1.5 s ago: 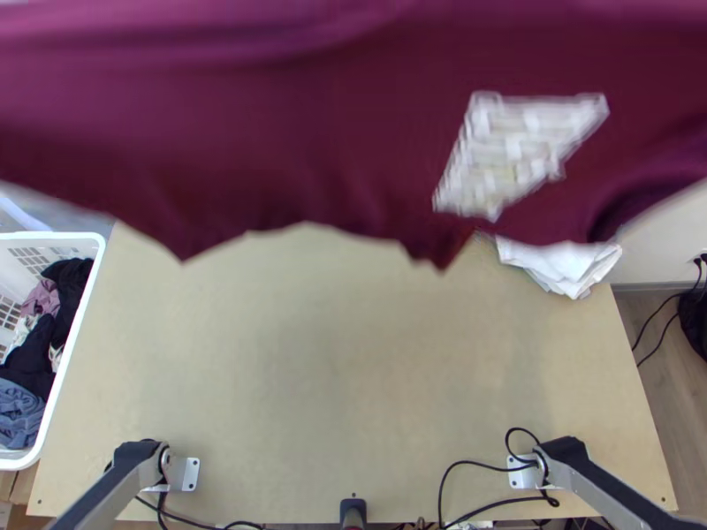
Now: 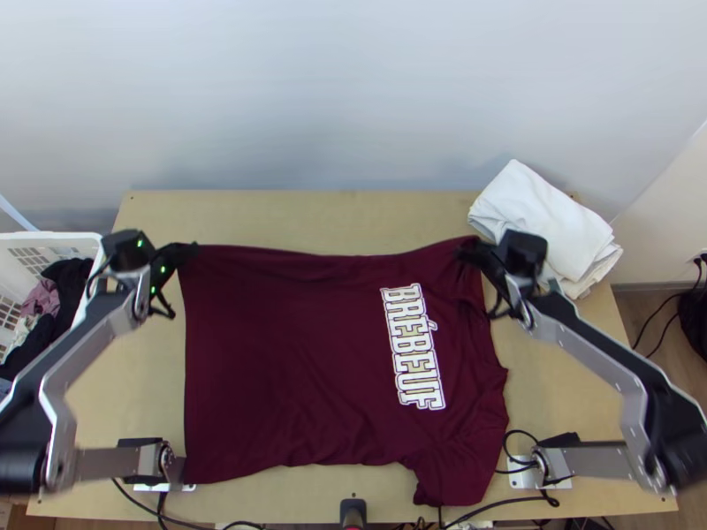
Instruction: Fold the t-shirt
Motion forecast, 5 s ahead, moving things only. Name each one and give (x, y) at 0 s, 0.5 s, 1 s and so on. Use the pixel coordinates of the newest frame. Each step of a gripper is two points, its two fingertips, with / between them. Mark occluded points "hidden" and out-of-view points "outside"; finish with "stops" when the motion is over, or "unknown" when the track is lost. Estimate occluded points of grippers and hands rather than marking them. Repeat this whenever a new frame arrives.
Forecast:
maroon t-shirt: (348, 359) (340, 338) (331, 317) stops
robot's left gripper: (163, 251)/(198, 235) (166, 217)/(198, 199) (175, 199)/(200, 184) (184, 189)/(184, 189) (155, 162)/(155, 162) (152, 194)/(152, 194) (106, 198)/(106, 198) (106, 210)/(106, 210) (106, 212)/(106, 212) (120, 237)/(120, 237) (140, 340)/(140, 340)
robot's right gripper: (474, 235)/(474, 235) (455, 203)/(455, 203) (447, 179)/(447, 179) (446, 171)/(446, 171) (476, 162)/(476, 162) (505, 269)/(505, 269) (500, 364)/(500, 364) (485, 366)/(485, 366) (478, 366)/(478, 366) stops

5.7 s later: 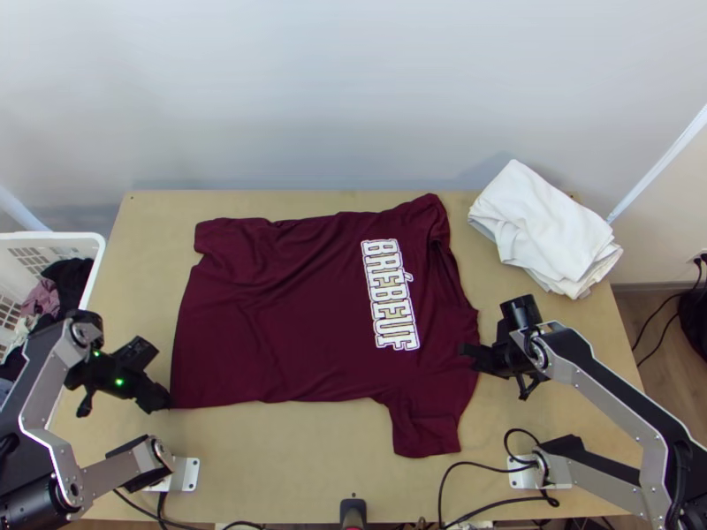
maroon t-shirt: (329, 315) (329, 315) (333, 305) (332, 260) (311, 196) (321, 155) (331, 114) (338, 246) (342, 348) (341, 377) (342, 353)
robot's left gripper: (170, 398)/(170, 398) (177, 403)/(177, 403) (173, 353)/(173, 353) (138, 251)/(181, 253) (49, 135)/(106, 127) outside outside outside outside/(62, 235) (140, 271)/(140, 271) (143, 250)/(176, 241)
robot's right gripper: (474, 364)/(474, 364) (474, 364)/(474, 364) (480, 344)/(480, 344) (503, 242)/(503, 242) (533, 117)/(533, 117) outside outside outside (639, 166)/(639, 166) (512, 256)/(512, 256) (492, 228)/(492, 228)

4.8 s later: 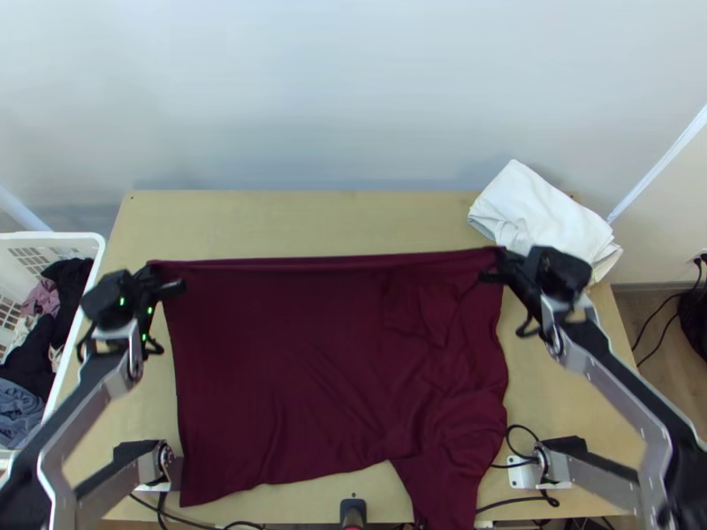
maroon t-shirt: (342, 370) (340, 327) (337, 311) (337, 313) (337, 322) stops
robot's left gripper: (151, 260)/(158, 258) (165, 222)/(165, 222) (158, 214)/(193, 203) (182, 223)/(188, 221) (168, 233)/(168, 233) (165, 278)/(192, 266) (179, 281)/(179, 281) (171, 284)/(171, 284) (177, 293)/(177, 293) (182, 331)/(182, 331) (169, 404)/(169, 404)
robot's right gripper: (498, 242)/(498, 242) (484, 204)/(484, 204) (471, 196)/(471, 196) (472, 200)/(472, 200) (470, 235)/(470, 235) (471, 251)/(471, 251) (485, 263)/(485, 263) (486, 362)/(486, 362) (473, 372)/(473, 372) (471, 371)/(471, 371) (469, 366)/(469, 366)

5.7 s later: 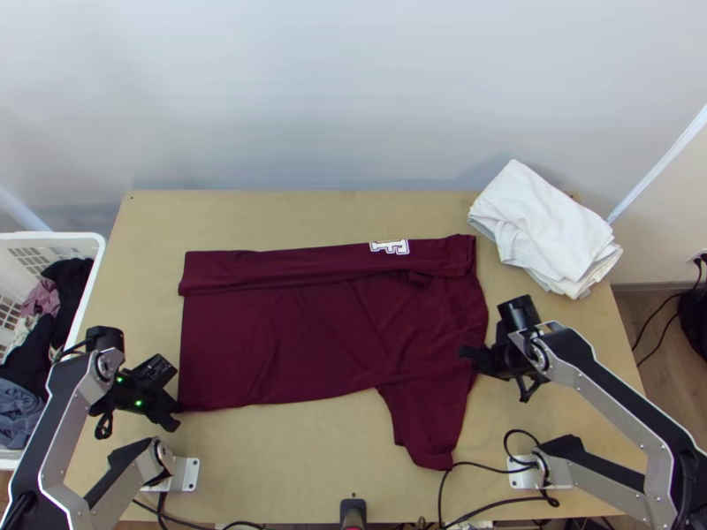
maroon t-shirt: (337, 328) (338, 326) (340, 318) (338, 299) (336, 286) (335, 280) (335, 278) (335, 278) (335, 278) (335, 278) (327, 280)
robot's left gripper: (179, 405)/(179, 405) (175, 395)/(175, 395) (161, 332)/(193, 353) (158, 290)/(192, 306) (161, 252)/(189, 258) (168, 247)/(200, 250) (189, 247)/(189, 247) (167, 246)/(167, 246) (174, 281)/(174, 281) (209, 275)/(209, 275) (213, 278)/(213, 278)
robot's right gripper: (474, 366)/(474, 366) (479, 362)/(479, 362) (477, 334)/(477, 334) (475, 286)/(475, 286) (463, 244)/(463, 244) (453, 231)/(453, 231) (455, 228)/(455, 228) (451, 202)/(451, 202) (466, 167)/(466, 167) (476, 153)/(476, 153) (485, 149)/(485, 149)

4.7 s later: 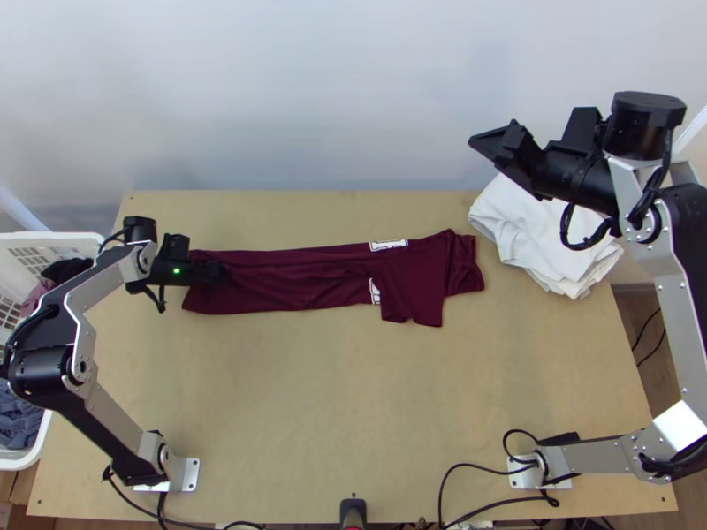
maroon t-shirt: (335, 278) (321, 280) (317, 282) (317, 282) (311, 282) (282, 284) (283, 283) (303, 281) (317, 281) (323, 282) (326, 282)
robot's left gripper: (223, 274)/(223, 274) (192, 282)/(192, 282) (188, 285)/(188, 285) (168, 285)/(168, 285) (192, 279)/(192, 279) (186, 286)/(186, 286) (142, 274)/(142, 274) (256, 250)/(256, 250) (322, 245)/(322, 245) (362, 250)/(362, 250) (371, 214)/(371, 214)
robot's right gripper: (482, 147)/(482, 147) (485, 149)/(485, 149) (482, 156)/(482, 156) (476, 168)/(476, 168) (476, 168)/(476, 168) (480, 168)/(480, 168) (481, 171)/(481, 171) (488, 170)/(488, 170) (495, 183)/(495, 183) (488, 216)/(488, 216) (445, 254)/(445, 254)

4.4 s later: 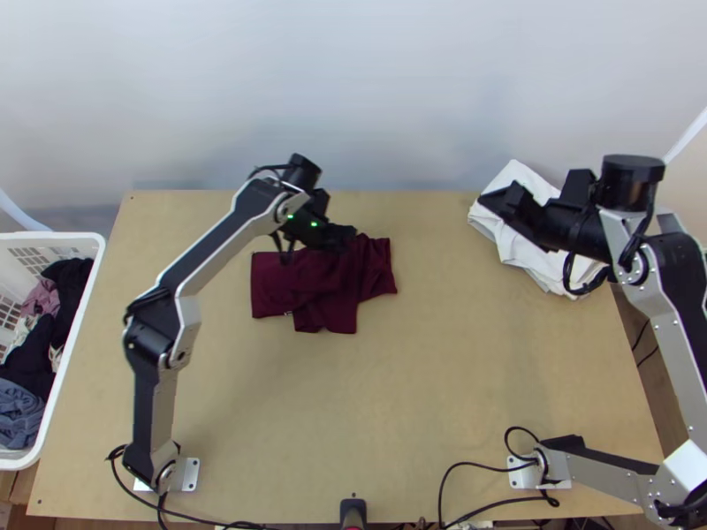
maroon t-shirt: (323, 282) (326, 282) (326, 282) (326, 282) (333, 280) (333, 280) (333, 280) (323, 282) (312, 283) (358, 245) (437, 175)
robot's left gripper: (352, 251)/(352, 251) (380, 224)/(380, 224) (288, 152)/(288, 152) (213, 150)/(213, 150) (193, 150)/(193, 150) (195, 148)/(195, 148) (191, 147)/(191, 147) (185, 148)/(185, 148) (177, 146)/(177, 146) stops
robot's right gripper: (492, 207)/(492, 207) (455, 253)/(455, 253) (400, 259)/(400, 259) (367, 263)/(367, 263) (405, 276)/(405, 276) (400, 254)/(400, 254) (402, 253)/(402, 253) (389, 263)/(389, 263) (339, 267)/(339, 267) (356, 216)/(356, 216) (448, 116)/(448, 116)

